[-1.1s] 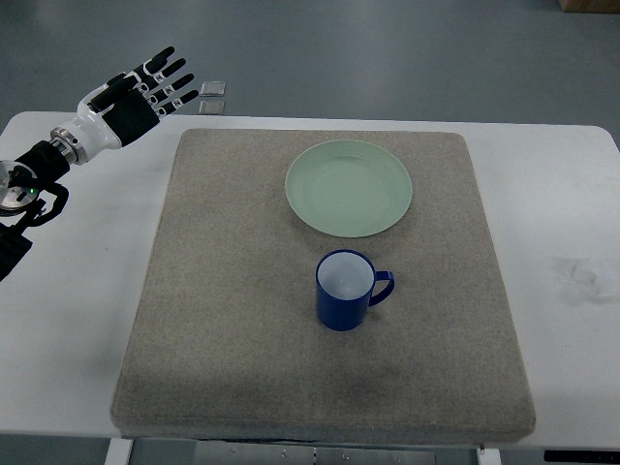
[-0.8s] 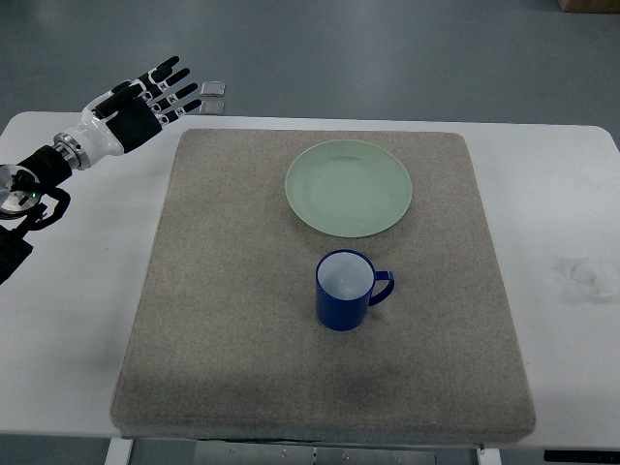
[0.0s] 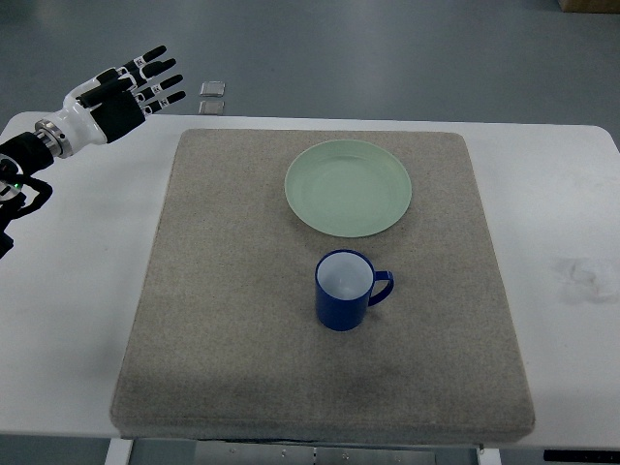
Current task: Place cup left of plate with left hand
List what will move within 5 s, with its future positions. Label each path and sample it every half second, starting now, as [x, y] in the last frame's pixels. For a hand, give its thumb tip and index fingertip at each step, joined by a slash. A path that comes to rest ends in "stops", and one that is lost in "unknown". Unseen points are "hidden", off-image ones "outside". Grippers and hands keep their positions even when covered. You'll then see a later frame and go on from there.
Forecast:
blue mug with white interior: [349, 290] [349, 290] [349, 290] [349, 290] [350, 291] [351, 294] [354, 296] [354, 296] [354, 296] [312, 225] [266, 147]
black and white robot hand: [131, 82]/[165, 47] [195, 103]/[198, 54] [225, 205]/[245, 132] [278, 281]/[306, 201] [318, 318]/[353, 239] [338, 330]/[375, 249] [344, 330]/[381, 250] [347, 323]/[381, 257] [349, 316]/[381, 262] [310, 241]/[335, 185] [267, 161]/[287, 101]

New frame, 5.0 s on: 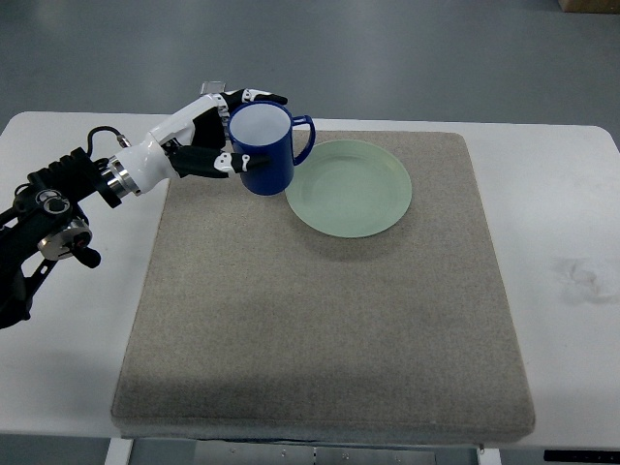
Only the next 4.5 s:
blue mug with white interior: [266, 147] [192, 109] [185, 146] [192, 160] [199, 173] [201, 178] stops
black and white robot hand: [267, 161]/[287, 101] [199, 114]/[201, 60] [197, 146]/[190, 103] [199, 159]/[190, 108] [202, 171]/[190, 113] [171, 150]/[157, 89] [120, 93]/[112, 48] [97, 54]/[106, 32] [104, 40]/[116, 18] [103, 37]/[115, 15]

